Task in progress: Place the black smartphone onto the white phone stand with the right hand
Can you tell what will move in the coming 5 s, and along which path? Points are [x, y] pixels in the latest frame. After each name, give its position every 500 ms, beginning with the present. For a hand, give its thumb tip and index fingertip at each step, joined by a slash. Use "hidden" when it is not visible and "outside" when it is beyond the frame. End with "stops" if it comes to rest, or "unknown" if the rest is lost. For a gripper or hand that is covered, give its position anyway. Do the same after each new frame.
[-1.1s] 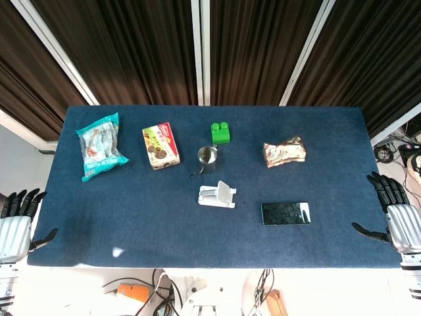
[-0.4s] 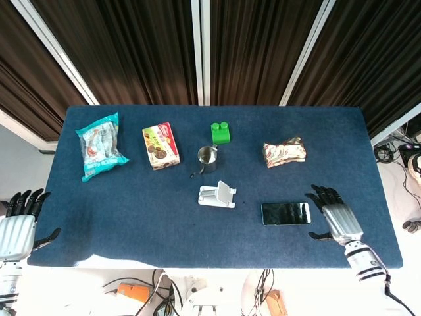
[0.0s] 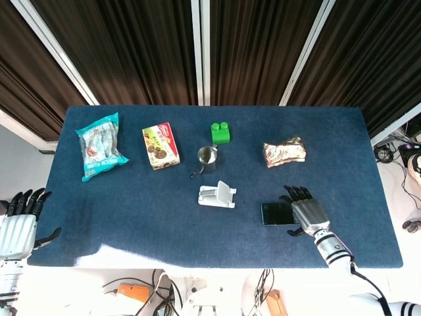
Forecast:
black smartphone: [285, 213] [285, 213] [285, 213] [281, 208] [273, 198] [236, 188] [220, 187] [215, 187] [217, 188] [220, 188] [220, 188]
right robot hand: [287, 232]/[280, 197] [276, 229]/[270, 199] [276, 226]/[271, 199] [270, 221]/[267, 195] [263, 211]/[261, 184] [228, 201]/[226, 171] [211, 199]/[211, 169] [206, 199]/[206, 169] [207, 199]/[206, 170] [217, 203]/[207, 167] [271, 190]/[269, 151]

